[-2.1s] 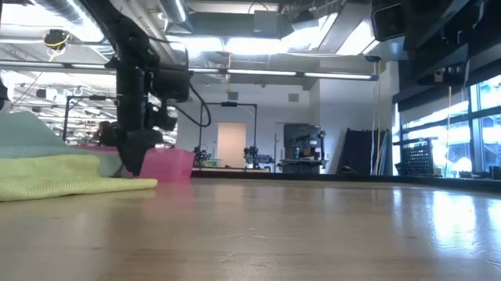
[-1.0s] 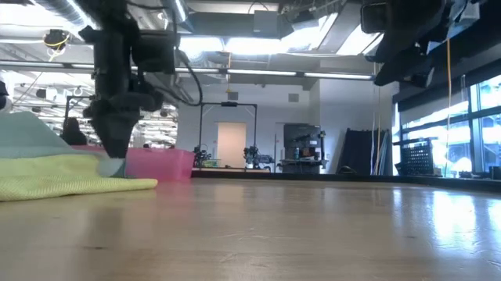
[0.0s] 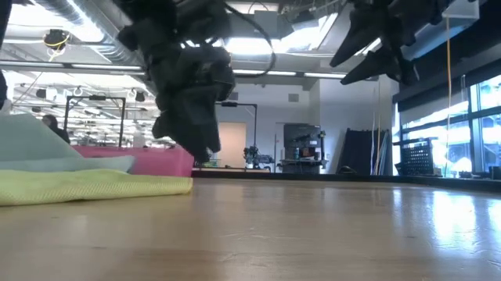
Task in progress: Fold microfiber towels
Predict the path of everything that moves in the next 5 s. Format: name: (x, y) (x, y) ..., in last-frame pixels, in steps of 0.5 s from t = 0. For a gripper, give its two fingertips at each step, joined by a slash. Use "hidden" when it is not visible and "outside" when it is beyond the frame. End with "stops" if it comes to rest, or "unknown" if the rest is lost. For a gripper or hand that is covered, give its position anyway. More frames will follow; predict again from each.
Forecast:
yellow microfiber towel: (78, 186) (78, 186) (78, 186) (78, 186) (78, 186) (81, 185) (97, 182) (155, 167) (174, 159) (175, 158) (184, 146)
robot's left gripper: (205, 162)/(214, 153) (185, 137)/(186, 133) (184, 149)/(182, 143) (179, 175)/(175, 172) (178, 187)/(176, 187) (180, 187)/(180, 187) (195, 159)/(195, 159) (232, 111)/(232, 111) (229, 91)/(229, 91) (230, 87)/(230, 87) (232, 53)/(232, 53)
robot's right gripper: (331, 66)/(341, 83) (342, 58)/(346, 77) (329, 68)/(335, 82) (324, 78)/(331, 89) (327, 75)/(332, 88) stops

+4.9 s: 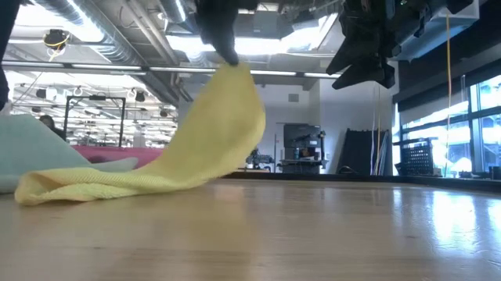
yellow microfiber towel: (180, 148) (202, 140) (214, 135) (219, 134) (221, 132) (234, 112) (219, 94) (221, 92) (216, 90) (218, 88) (226, 88)
robot's left gripper: (235, 64)/(235, 64) (231, 48)/(231, 48) (234, 44)/(234, 44) (238, 42)/(238, 42) (237, 42)/(237, 42) (241, 10)/(241, 10) outside outside outside outside outside

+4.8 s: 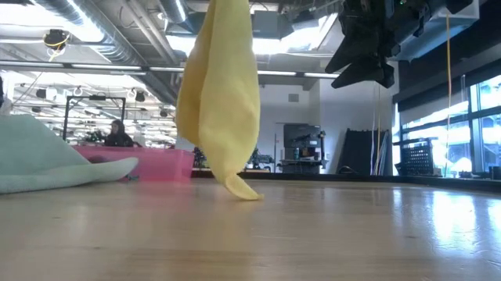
yellow microfiber towel: (220, 87) (237, 92) (246, 81) (257, 79) (271, 84) (273, 84) (272, 83) (270, 81) (255, 72) (245, 62) (225, 69)
robot's right gripper: (326, 74)/(331, 87) (326, 74)/(331, 87) (326, 74)/(331, 87) (326, 74)/(331, 87) (326, 74)/(331, 87) (316, 62)/(324, 79) (304, 44)/(311, 63) outside outside outside outside

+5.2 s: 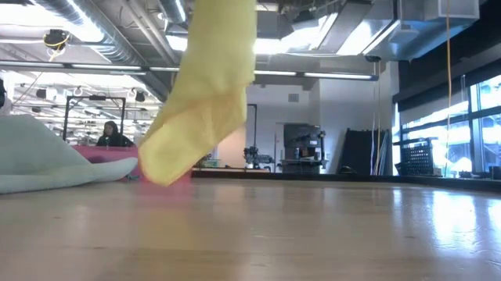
yellow microfiber towel: (210, 72) (198, 41) (186, 19) (174, 27) (162, 34) (140, 39) (121, 38) (124, 33) (126, 32) (141, 35) (138, 46)

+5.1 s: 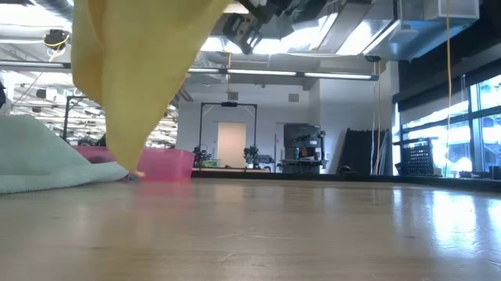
yellow microfiber towel: (136, 48) (199, 74) (263, 100) (282, 107) (273, 101) (285, 119) (312, 154) (332, 183) (331, 188) (329, 194) (328, 195)
robot's left gripper: outside outside (204, 46)/(204, 46) (180, 28)/(180, 28) (190, 50)/(190, 50) (146, 57)/(146, 57) (118, 82)/(118, 82) (137, 134)/(137, 134) (136, 133)/(136, 133) (149, 108)/(150, 104) (151, 159)/(158, 143)
robot's right gripper: outside (288, 67)/(288, 67) (330, 35)/(330, 36) (487, 22)/(486, 24) (355, 36)/(355, 36) (403, 61)/(402, 62) (439, 83)/(438, 84) (440, 173)/(439, 173) (409, 172)/(402, 174) (422, 128)/(422, 148) outside

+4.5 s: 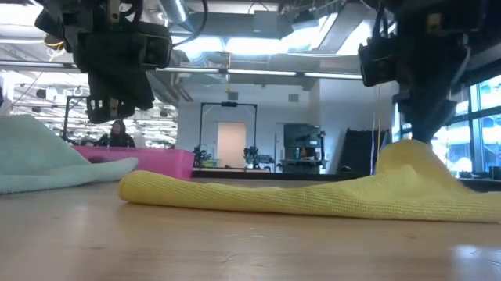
robot's left gripper: (149, 108)/(150, 104) (151, 159)/(158, 143) (146, 179)/(153, 165) (150, 179)/(158, 166) (169, 168)/(175, 155) (155, 167)/(156, 165) (144, 155)/(144, 155) (140, 178)/(147, 167) (144, 181)/(154, 167) (159, 190)/(168, 174) (148, 181)/(153, 170)
robot's right gripper: (422, 128)/(422, 148) outside outside (493, 194)/outside (469, 193)/(482, 210) (474, 200)/(475, 202) (497, 204)/(498, 206) outside outside outside outside

